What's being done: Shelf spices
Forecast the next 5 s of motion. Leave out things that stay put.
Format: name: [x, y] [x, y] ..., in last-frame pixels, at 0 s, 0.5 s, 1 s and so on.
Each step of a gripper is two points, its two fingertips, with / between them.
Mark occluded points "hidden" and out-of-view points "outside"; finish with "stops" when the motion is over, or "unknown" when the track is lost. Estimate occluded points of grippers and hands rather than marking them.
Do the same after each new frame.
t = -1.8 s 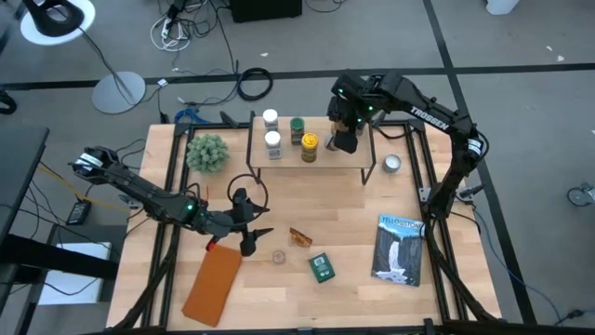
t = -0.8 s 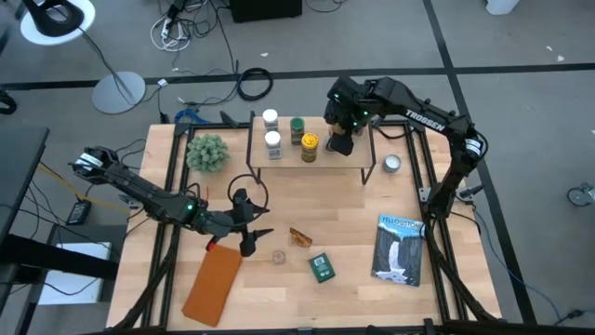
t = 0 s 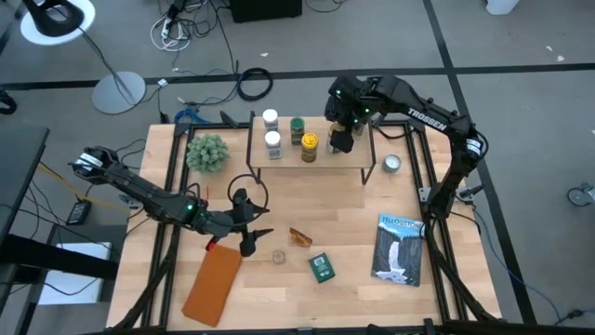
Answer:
robot's left gripper: [270, 211]/[273, 229] [270, 211]/[273, 229] [270, 211]/[273, 229] [272, 211]/[275, 229] [272, 210]/[276, 229] [278, 222]/[279, 227] [298, 255]/[298, 255] [316, 278]/[316, 278] [312, 284]/[312, 284] [317, 281]/[317, 281] [322, 280]/[322, 280]
robot's right gripper: [332, 141]/[337, 125] [341, 135]/[347, 119] [350, 186]/[354, 167] [338, 243]/[336, 225] [333, 249]/[331, 231] [335, 247]/[333, 230] [342, 243]/[342, 242] [349, 252]/[349, 252] [341, 268]/[341, 268] [339, 270]/[339, 270] [338, 264]/[338, 264]

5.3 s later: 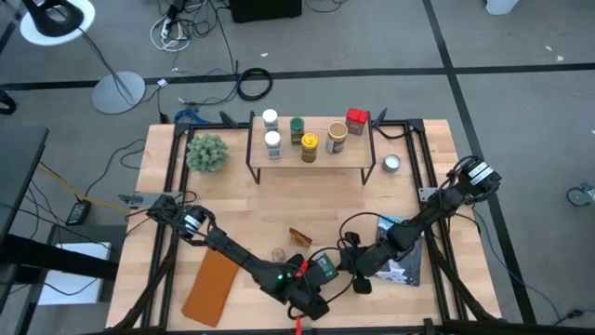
robot's left gripper: [323, 281]/[323, 281] [326, 286]/[326, 286] [330, 285]/[330, 285] [329, 280]/[329, 280] [324, 273]/[324, 273] [320, 276]/[320, 276] [315, 279]/[315, 279] [310, 291]/[310, 291] [294, 316]/[294, 316] stops
robot's right gripper: [337, 270]/[337, 270] [340, 277]/[340, 277] [341, 272]/[341, 272] [344, 266]/[344, 266] [352, 264]/[352, 264] [359, 260]/[359, 260] [342, 274]/[341, 272] [337, 282]/[330, 270] [341, 284]/[332, 267] stops

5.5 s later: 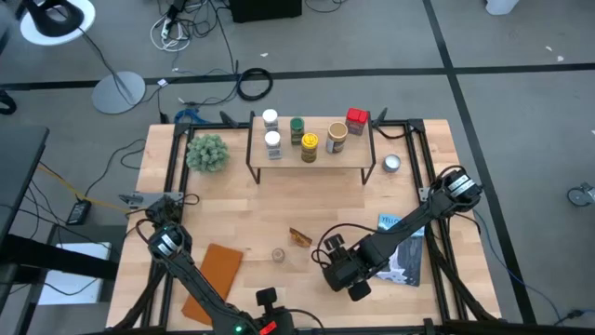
green spice tin: hidden hidden [352, 189] [356, 159] [357, 140] stops
robot's left gripper: [292, 319]/[292, 319] [293, 318]/[293, 318] [307, 301]/[307, 301] [319, 272]/[319, 272] [325, 267]/[325, 267] [328, 262]/[328, 262] [359, 251]/[359, 251] [357, 236]/[357, 236] [303, 209]/[303, 209] [282, 230]/[282, 230] [281, 234]/[281, 234]
robot's right gripper: [339, 277]/[333, 265] [349, 257]/[345, 249] [359, 191]/[359, 183] [361, 149]/[361, 141] [356, 144]/[358, 131] [367, 141]/[371, 123] [390, 166]/[395, 148] [392, 211]/[394, 194] [357, 243]/[358, 223] [332, 253]/[334, 234] [323, 255]/[325, 236]

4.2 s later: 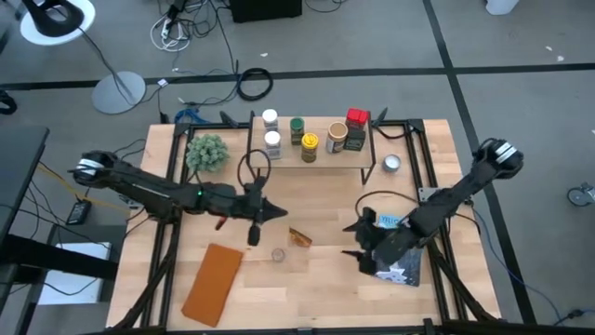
orange-brown spice pouch: [300, 238] [300, 238] [300, 238] [300, 238] [303, 230] [307, 183] [311, 115] [315, 107] [317, 120] stops
robot's left gripper: [288, 214]/[288, 214] [281, 235]/[281, 235] [281, 234]/[281, 234] [281, 233]/[281, 233] [281, 233]/[281, 233] [282, 233]/[282, 233] [285, 218]/[285, 218] [286, 217]/[286, 217] [286, 215]/[286, 216] stops
robot's right gripper: [342, 251]/[344, 231] [331, 257]/[333, 238] [318, 247]/[322, 228] [304, 251]/[307, 231] [303, 238]/[304, 234] [311, 181]/[311, 181] [311, 97]/[311, 97] [320, 102]/[320, 102] [319, 114]/[319, 114] [318, 115]/[319, 114] [317, 106]/[319, 102]

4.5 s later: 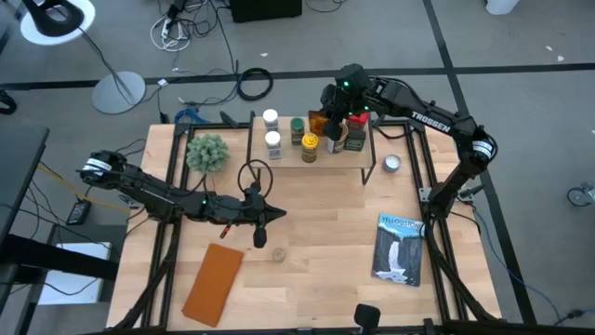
robot's left gripper: [286, 213]/[286, 213] [286, 211]/[286, 211] [286, 211]/[286, 211] [287, 212]/[287, 212] [285, 225]/[285, 225] [284, 228]/[284, 228] [284, 218]/[285, 229] [282, 219]/[284, 232] [282, 233]/[283, 246] [281, 247]/[283, 259] [281, 252]/[283, 264]
robot's right gripper: [318, 115]/[319, 114] [317, 106]/[319, 102] [308, 104]/[309, 100] [310, 169]/[310, 166] [319, 219]/[319, 219] [322, 233]/[322, 233] stops

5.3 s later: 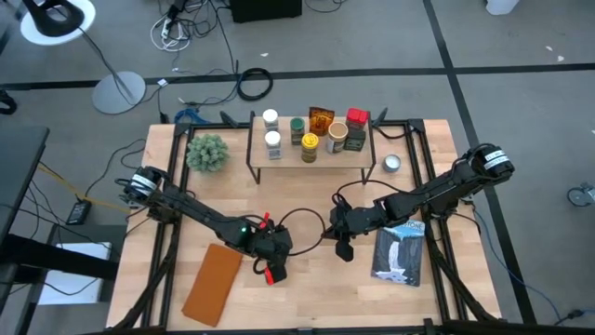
robot's left gripper: [283, 249]/[286, 261] [287, 245]/[289, 253] [288, 236]/[290, 245] [292, 208]/[293, 217] [295, 159]/[297, 167] [293, 147]/[296, 154] [294, 147]/[297, 154] [293, 147]/[297, 154] [293, 146]/[296, 152] stops

